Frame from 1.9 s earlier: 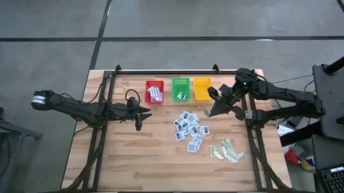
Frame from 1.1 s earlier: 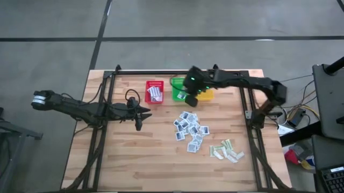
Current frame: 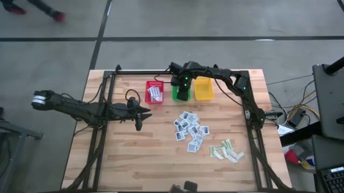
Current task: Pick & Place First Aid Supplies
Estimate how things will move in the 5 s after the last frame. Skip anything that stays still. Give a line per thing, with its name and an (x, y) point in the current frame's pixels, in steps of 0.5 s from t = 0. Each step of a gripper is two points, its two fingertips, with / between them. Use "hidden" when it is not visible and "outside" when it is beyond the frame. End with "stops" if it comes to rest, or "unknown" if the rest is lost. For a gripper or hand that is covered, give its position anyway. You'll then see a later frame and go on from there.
robot's right gripper: (181, 94)/(181, 94) (181, 93)/(181, 93) (180, 93)/(181, 91) (190, 97)/(190, 95) (213, 108)/(213, 107) (215, 117)/(215, 117) (211, 128)/(211, 128) (209, 133)/(209, 130) (206, 132)/(207, 128) (205, 130)/(206, 126) (206, 128)/(206, 125)

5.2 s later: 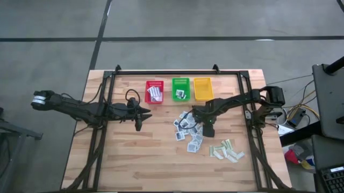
square white sachet: (204, 130) (205, 128) (205, 126) (206, 125) (207, 125) (204, 122) (207, 124) (208, 127) (206, 132) (202, 133) (199, 131)
robot's right gripper: (206, 127)/(206, 124) (209, 123)/(209, 121) (209, 124)/(209, 122) (210, 124)/(210, 123) (210, 123)/(210, 123) (207, 119)/(207, 118) (209, 121)/(209, 121) (210, 126)/(210, 126) (208, 127)/(208, 127) (202, 131)/(202, 131) (199, 127)/(199, 127)

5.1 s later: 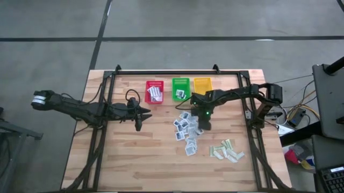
square white sachet: (199, 131) (203, 132) (206, 133) (206, 133) (206, 134) (206, 134) hidden hidden hidden hidden (206, 134)
square white sachet: (194, 133) (197, 133) (203, 137) stops
robot's right gripper: (199, 129)/(199, 129) (202, 130)/(202, 130) (206, 131)/(206, 130) (207, 131)/(207, 128) (206, 131)/(206, 127) (207, 135)/(206, 131) (207, 133)/(206, 129) (207, 129)/(207, 126) (208, 137)/(208, 134) (208, 138)/(208, 134) (209, 136)/(210, 132)

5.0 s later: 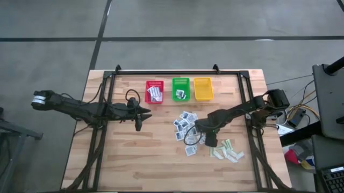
square white sachet: (203, 139) (205, 136) (207, 134) (208, 133) (206, 135) (198, 139) (182, 109) (180, 87) (180, 86) (181, 89) (182, 90)
robot's right gripper: (209, 136)/(210, 132) (214, 131)/(214, 128) (214, 132)/(214, 132) (216, 132)/(216, 132) (210, 137)/(210, 137) (196, 138)/(196, 138) (179, 109)/(179, 109) (183, 81)/(183, 81) (181, 87)/(181, 87) stops

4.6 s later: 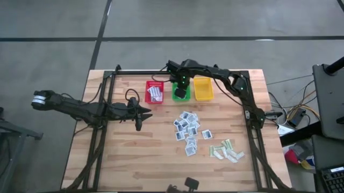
robot's right gripper: (182, 88)/(182, 88) (183, 88)/(184, 86) (186, 86)/(186, 85) (200, 92)/(200, 92) (206, 114)/(206, 114) (209, 126)/(209, 126) (211, 130)/(211, 130) (211, 130)/(211, 130) (211, 131)/(211, 130) (209, 133)/(209, 128) (208, 134)/(208, 128)

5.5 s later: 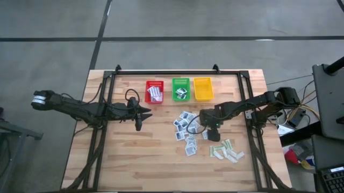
square white sachet: (207, 134) (207, 134) (207, 133) (206, 132) (203, 129) (192, 127) (182, 124) (177, 112) (178, 92) stops
robot's right gripper: (208, 134)/(208, 128) (208, 136)/(208, 129) (208, 132)/(208, 129) (208, 130)/(208, 130) (206, 127)/(206, 127) (189, 124)/(189, 124) (192, 132)/(192, 132) (179, 108)/(179, 108) (180, 84)/(180, 84) (182, 86)/(182, 86) (180, 88)/(181, 86)

